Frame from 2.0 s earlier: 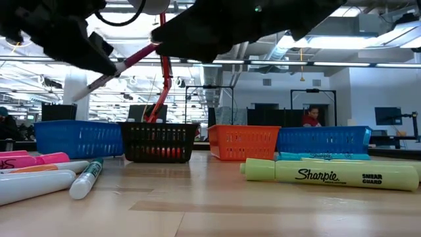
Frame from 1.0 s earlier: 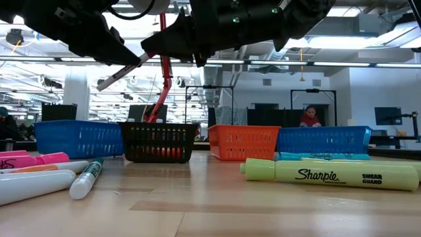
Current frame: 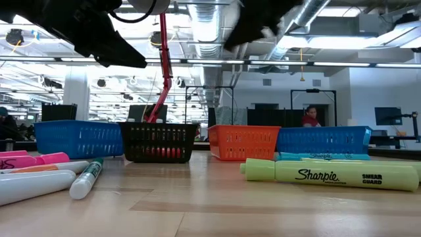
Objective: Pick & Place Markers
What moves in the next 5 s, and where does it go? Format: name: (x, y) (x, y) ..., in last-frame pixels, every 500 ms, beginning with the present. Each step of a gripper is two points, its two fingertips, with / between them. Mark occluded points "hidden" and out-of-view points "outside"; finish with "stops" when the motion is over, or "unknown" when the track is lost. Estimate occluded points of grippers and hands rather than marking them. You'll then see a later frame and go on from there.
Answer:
robot's left gripper: (146, 65)/(144, 61) (146, 64)/(144, 61) (146, 64)/(144, 61) (72, 48)/(54, 36) outside outside (40, 99)/(35, 98) outside (159, 2)/(158, 0) outside (159, 16)/(157, 12)
robot's right gripper: (228, 49)/(229, 50) (245, 110)/(247, 109) (239, 108)/(244, 107) (221, 86)/(228, 86) (221, 86)/(227, 87) (221, 86)/(227, 88) (200, 67)/(205, 71) (162, 33)/(167, 43) (135, 29)/(142, 37) (138, 33)/(138, 34) (190, 44)/(191, 45)

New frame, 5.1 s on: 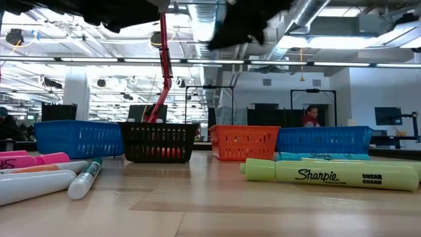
thin lime green marker: hidden hidden hidden hidden hidden hidden hidden (322, 88) (246, 88) hidden hidden
robot's right gripper: (212, 53)/(213, 53) (237, 112)/(240, 113) (255, 75)/(261, 82) (400, 89)/(399, 95) (384, 134)/(388, 137) (390, 158)/(393, 155) (389, 177)/(390, 173) (325, 99)/(326, 100) (232, 77)/(233, 77) (231, 96)/(237, 98) (332, 88)/(332, 94)

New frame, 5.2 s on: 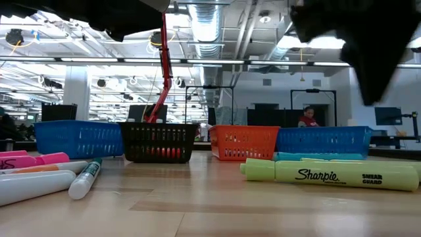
thin red marker: hidden hidden hidden (365, 136) (248, 75) hidden hidden hidden hidden hidden hidden
blue plastic basket: (323, 143) (323, 143) (323, 143) (323, 143) (323, 143) (323, 143) (327, 143) (332, 143) stops
robot's right gripper: (374, 107)/(370, 109) (391, 154)/(384, 148) (408, 183)/(400, 174) (353, 135)/(353, 135) (240, 72)/(241, 73) (234, 130)/(237, 130) (225, 128)/(233, 129) (229, 141)/(230, 141) (237, 115)/(239, 115) (258, 105)/(260, 106) (370, 75)/(373, 78)

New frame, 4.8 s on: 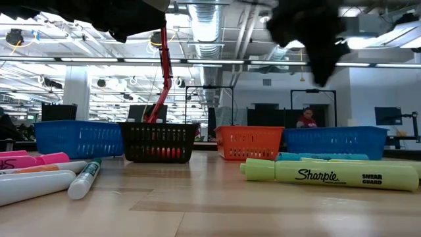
pink dry-erase marker: hidden hidden hidden hidden hidden (416, 132) (314, 68) (224, 22) (167, 30) (186, 7) (166, 15)
robot's left gripper: (165, 22)/(163, 17) (165, 23)/(163, 17) (166, 22)/(165, 17) (167, 23)/(166, 18) (167, 22)/(166, 17) (169, 24)/(169, 19) (170, 23)/(169, 17) (171, 17)/(170, 11) (174, 14)/(172, 6) (174, 19)/(173, 12) (175, 15)/(174, 7)
robot's right gripper: (321, 83)/(326, 86) outside outside outside outside outside (296, 71)/(298, 76) (212, 17)/(214, 21) (159, 12)/(161, 16) outside outside/(159, 1)

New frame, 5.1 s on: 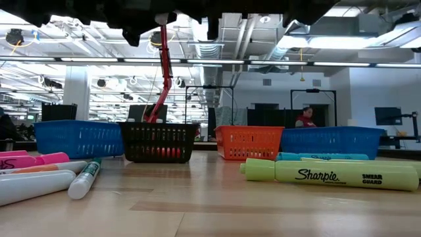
pink dry-erase marker: (162, 16) (161, 33) (115, 65) (100, 118) hidden hidden hidden hidden hidden hidden hidden
pink highlighter: (7, 156) (7, 156) (7, 156) (7, 156) (7, 156) (7, 156) (7, 156) (9, 156) (19, 156) (24, 156) (24, 156)
robot's left gripper: (175, 16)/(174, 7) (173, 32)/(173, 27) (113, 81)/(111, 79) (86, 116)/(83, 117) (84, 129)/(81, 132) (86, 89)/(76, 83) outside outside outside (70, 57)/(60, 57) (97, 125)/(92, 128)
robot's right gripper: outside (157, 15)/(163, 27) (179, 75)/(188, 83) (170, 56)/(179, 65) (162, 34)/(169, 45) (163, 37)/(168, 48) (166, 45)/(171, 56) (166, 45)/(170, 55) (165, 42)/(169, 53) (164, 41)/(169, 52) (163, 37)/(168, 49)

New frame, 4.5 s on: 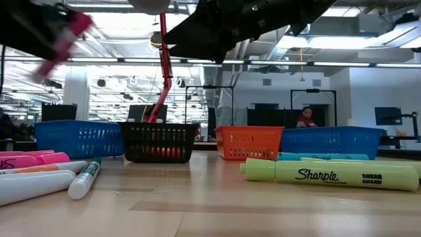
teal Sharpie highlighter: (321, 157) (321, 157) (321, 157) (321, 157) (321, 157) (321, 157) (321, 157) (326, 158) (240, 97) (187, 70) (174, 92)
robot's left gripper: (70, 57)/(60, 57) (97, 125)/(92, 128) (103, 124)/(95, 129) (95, 87)/(84, 80) (48, 116)/(26, 106) (118, 70)/(110, 63) (132, 47)/(127, 39) (133, 48)/(128, 40) (133, 48)/(128, 40) (131, 46)/(125, 37) (131, 45)/(126, 37)
robot's right gripper: (164, 41)/(169, 52) (163, 37)/(168, 49) (163, 38)/(168, 49) (168, 49)/(172, 59) (172, 38)/(174, 55) (274, 130)/(267, 136) (313, 156)/(307, 152) (312, 169)/(310, 168) (200, 62)/(204, 67) (183, 73)/(188, 77) (172, 81)/(177, 85)

